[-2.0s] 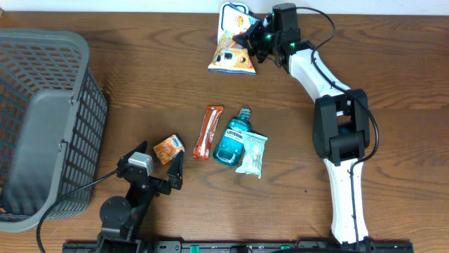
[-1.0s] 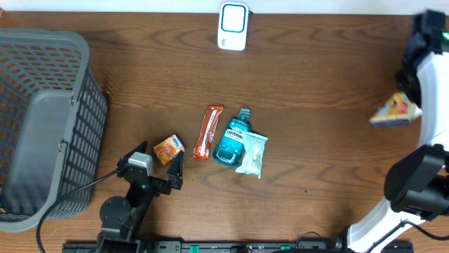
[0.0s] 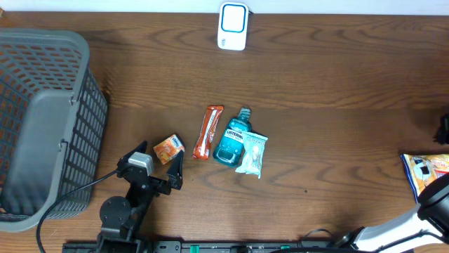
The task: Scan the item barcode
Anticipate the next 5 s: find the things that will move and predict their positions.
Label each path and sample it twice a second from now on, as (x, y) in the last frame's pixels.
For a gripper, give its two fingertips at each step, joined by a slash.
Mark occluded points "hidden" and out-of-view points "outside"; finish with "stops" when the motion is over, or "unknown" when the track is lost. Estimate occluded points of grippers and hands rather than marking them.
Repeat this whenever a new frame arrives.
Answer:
pale mint-green packet: (253, 154) (253, 154) (253, 154) (253, 154) (255, 154) (258, 154) (260, 155) (257, 155) (236, 162) (221, 160) (216, 156)
robot's right gripper: (440, 138)/(440, 138) (348, 109)/(348, 109) (256, 120)/(279, 125) (240, 132)/(262, 132) (245, 148)/(264, 146) (252, 157)/(268, 155) (261, 160)/(272, 158) (263, 159)/(264, 159) (234, 173)/(235, 172) (218, 169)/(218, 169) (215, 166)/(215, 165)

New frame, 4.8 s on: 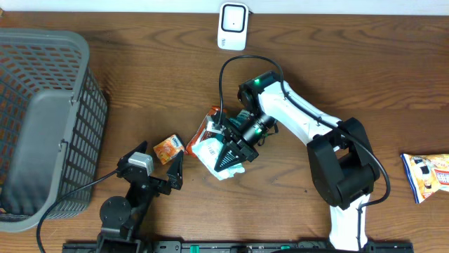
pale mint-green packet: (217, 157) (213, 153) (210, 150) (207, 153) (204, 155) (198, 112) hidden (240, 18) (247, 28) (344, 35) (377, 58)
robot's right gripper: (217, 168)/(217, 168) (214, 165)/(214, 165) (209, 160)/(209, 159) (203, 165)/(203, 164) (203, 163)/(203, 162) (197, 119)/(197, 118) (225, 57)/(226, 57) (243, 17)/(243, 17) (251, 22)/(251, 21) (350, 32)/(350, 32) (413, 114)/(414, 114)

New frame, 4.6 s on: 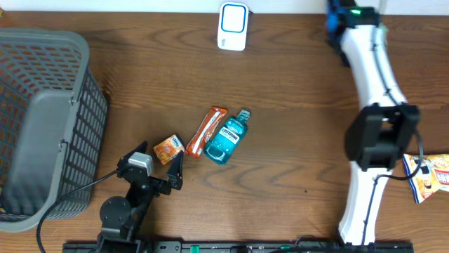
pale mint-green packet: (368, 37) (379, 63) (391, 89) (402, 116) stops
blue Listerine bottle: (227, 138) (227, 138) (227, 138) (227, 138) (227, 138) (225, 136) (232, 137) (261, 132) (267, 131) (265, 131) (250, 125)
robot's right gripper: (380, 55)/(380, 55) (408, 117)/(412, 118) (401, 116)/(435, 126) (360, 35)/(393, 57) (231, 96)/(261, 110) (210, 128)/(233, 142) (219, 133)/(236, 142) (253, 128)/(276, 131) (256, 132)/(283, 133) (268, 137)/(282, 138) (240, 132)/(253, 128)

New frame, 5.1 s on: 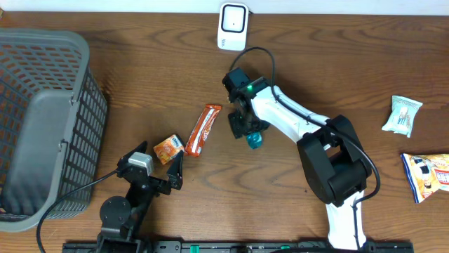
robot's right gripper: (237, 133)/(253, 128) (234, 136)/(254, 127) (236, 136)/(255, 128) (245, 128)/(260, 123) (251, 120)/(256, 119) (242, 125)/(246, 123) (239, 135)/(251, 131) (235, 138)/(255, 130) (228, 122)/(259, 111) (243, 131)/(281, 118) (230, 131)/(265, 121)

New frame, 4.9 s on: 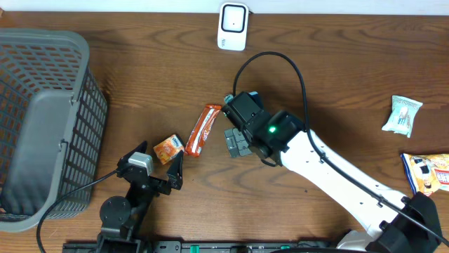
blue Listerine bottle: (243, 124) (245, 122) (247, 121) (248, 119) (238, 121) (237, 129) (235, 129) (234, 129) (234, 127) (230, 124) (224, 131)
robot's right gripper: (234, 137)/(269, 126) (235, 135)/(265, 126) (251, 130)/(262, 127) (250, 131)/(258, 128) (235, 133)/(241, 129) (243, 147)/(249, 142) (240, 150)/(252, 139) (235, 143)/(250, 130) (239, 143)/(248, 135) (237, 137)/(242, 133) (229, 145)/(233, 141)

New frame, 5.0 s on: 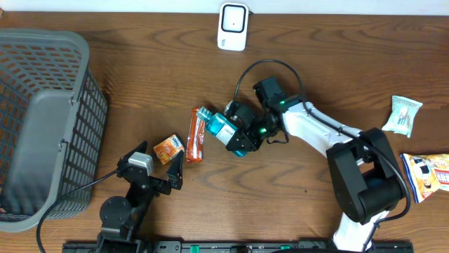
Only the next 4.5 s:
blue Listerine bottle: (224, 131) (227, 123) (229, 128) (226, 104) (242, 42) (251, 35) (259, 27) (268, 20) (335, 32) hidden
robot's right gripper: (229, 145)/(233, 141) (231, 137)/(234, 132) (236, 143)/(236, 134) (238, 113)/(241, 103) (254, 54)/(261, 47) (252, 10)/(257, 3) (257, 13)/(260, 5) (285, 27)/(289, 19) (353, 66)/(361, 61) (410, 94)/(421, 94)

